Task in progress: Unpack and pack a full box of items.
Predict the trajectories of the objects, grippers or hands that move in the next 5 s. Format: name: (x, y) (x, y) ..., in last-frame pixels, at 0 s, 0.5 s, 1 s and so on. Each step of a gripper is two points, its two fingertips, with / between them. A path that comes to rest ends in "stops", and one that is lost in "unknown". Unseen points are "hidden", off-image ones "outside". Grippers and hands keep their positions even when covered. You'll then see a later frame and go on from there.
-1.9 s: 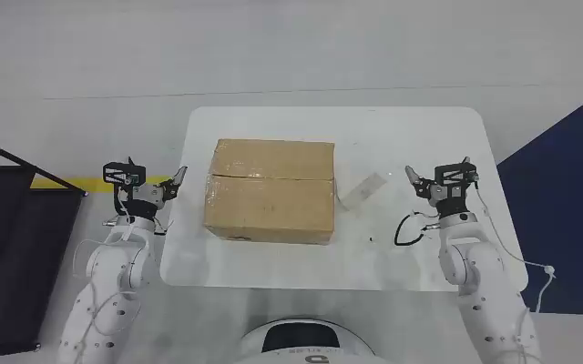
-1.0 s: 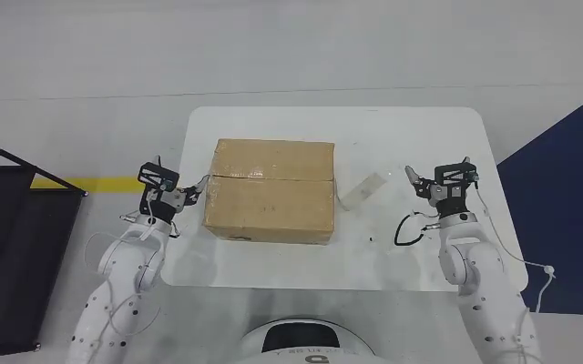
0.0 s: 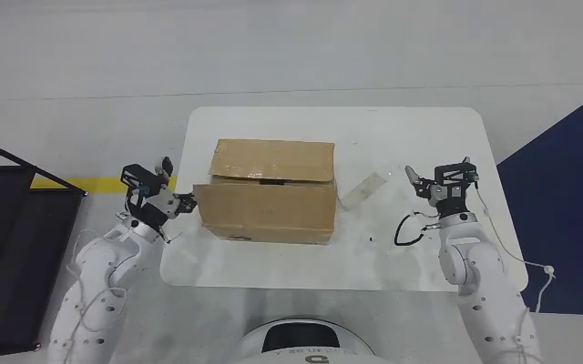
cardboard box: (271, 192) (270, 204) (270, 204) (270, 204) (274, 201) (285, 192) (294, 186) (294, 186) (294, 186) (293, 186) (289, 186)
clear plastic water bottle: hidden (262, 197) (262, 197) (262, 197) (266, 196) (275, 194) (281, 192) (281, 192) (281, 192) (280, 192) (275, 194)
robot's left gripper: (164, 157)/(214, 186) (181, 174)/(219, 220) (151, 166)/(197, 202) (125, 162)/(175, 180) (125, 162)/(175, 180) (125, 162)/(174, 180) (125, 162)/(175, 180) (125, 162)/(175, 180) (150, 160)/(198, 183) (179, 165)/(222, 194) (191, 168)/(233, 197)
robot's right gripper: (403, 167)/(462, 158) (403, 167)/(462, 158) (382, 165)/(438, 151) (347, 175)/(398, 149) (315, 191)/(354, 149) (333, 126)/(392, 96) (309, 112)/(350, 75) (292, 112)/(334, 74) (270, 167)/(292, 117) (285, 171)/(306, 123) (256, 175)/(277, 122)

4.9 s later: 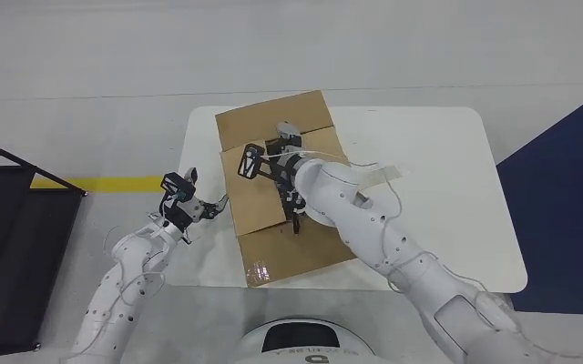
cardboard box: (290, 186) (286, 187) (285, 188) (284, 188) (284, 188) (281, 189) (273, 190) stops
clear plastic water bottle: (276, 194) (270, 197) (270, 197) (270, 197) (270, 197) (266, 196) (260, 196) stops
robot's left gripper: (193, 168)/(234, 197) (176, 165)/(220, 189) (113, 166)/(157, 173) (117, 141)/(172, 166) (229, 145)/(271, 192) (249, 145)/(282, 190) (257, 148)/(286, 193) (272, 149)/(298, 196) (314, 149)/(341, 205) (316, 132)/(352, 187) (135, 127)/(202, 153)
robot's right gripper: (265, 176)/(283, 124) (230, 191)/(246, 130) (206, 203)/(207, 145) (259, 166)/(296, 108) (373, 170)/(427, 153) (347, 182)/(392, 156) (325, 207)/(364, 169) (329, 212)/(371, 174) (370, 220)/(422, 193) (396, 233)/(451, 209) (364, 185)/(415, 139)

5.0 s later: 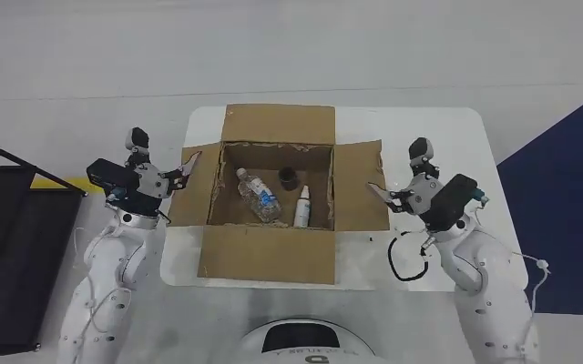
dark cylindrical cup: (289, 178) (289, 178) (289, 178) (289, 178) (289, 178) (288, 178) (288, 178) (279, 179) (261, 165) (376, 172) (431, 196)
robot's left gripper: (135, 127)/(202, 153) (92, 151)/(155, 160) stops
robot's right gripper: (364, 185)/(415, 139) (325, 162)/(368, 111) (270, 207)/(295, 160) (275, 174)/(296, 164) (281, 170)/(297, 166) (287, 172)/(304, 168) (288, 170)/(298, 167) (282, 174)/(283, 174) (269, 156)/(270, 155) (390, 162)/(391, 161) (453, 196)/(454, 196)

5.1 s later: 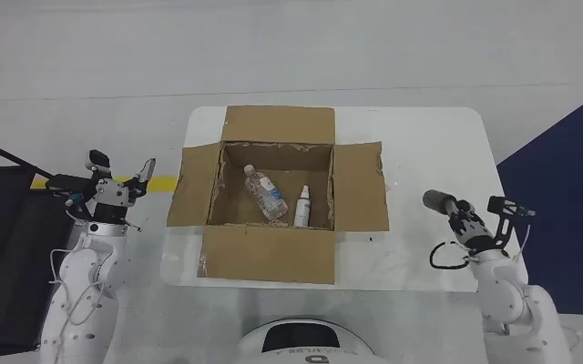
clear plastic water bottle: (265, 194) (265, 194) (265, 194) (265, 194) (265, 194) (265, 194) (265, 194) (262, 195) (261, 193) (258, 190) (291, 171)
robot's right gripper: (453, 200)/(454, 200) (447, 205)/(448, 205) (439, 203)/(448, 206) (423, 173)/(452, 172) (290, 183)/(307, 161) (249, 201)/(276, 168) (250, 198)/(270, 175) (249, 201)/(269, 179) (248, 203)/(271, 177) (247, 198)/(265, 179) (243, 186)/(263, 158)

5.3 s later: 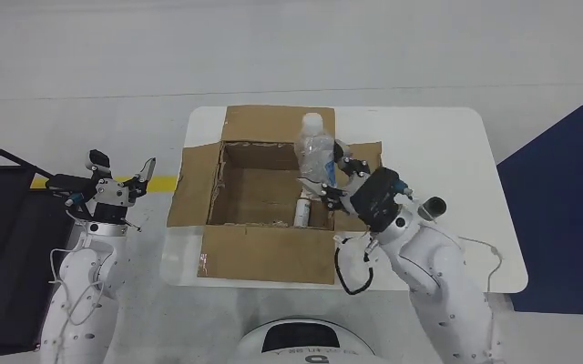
clear plastic water bottle: (316, 157) (465, 204) (460, 210) (455, 217) (452, 224) stops
small white spray bottle: (302, 208) (302, 208) (302, 208) (302, 208) (302, 208) (302, 208) (302, 208) (302, 208) (299, 206) (291, 199) (310, 185)
robot's right gripper: (298, 174)/(329, 141) (452, 201)/(480, 200) (449, 212)/(465, 224) (452, 204)/(472, 219) (421, 181)/(465, 182) (287, 184)/(328, 153) (270, 178)/(311, 150) (277, 194)/(318, 181) (285, 201)/(309, 195) (293, 202)/(303, 199) (283, 166)/(291, 164)

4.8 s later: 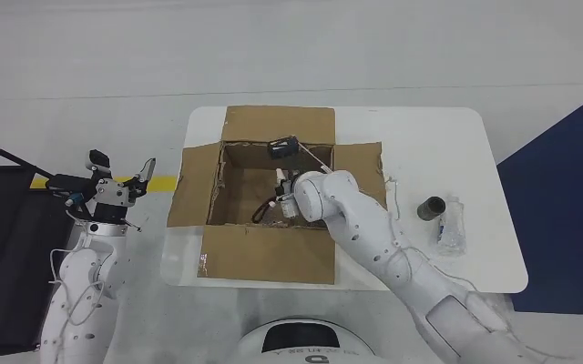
small white spray bottle: (286, 195) (347, 171) (422, 211) (407, 220) hidden hidden hidden hidden hidden hidden hidden
robot's right gripper: (281, 184)/(288, 182) (349, 157)/(356, 154) (429, 198)/(433, 200) (406, 205)/(411, 208) (404, 205)/(418, 214) (419, 194)/(431, 193) (379, 195)/(394, 167) (367, 195)/(382, 167) (271, 219)/(302, 167) (272, 218)/(303, 167) (261, 213)/(297, 169)

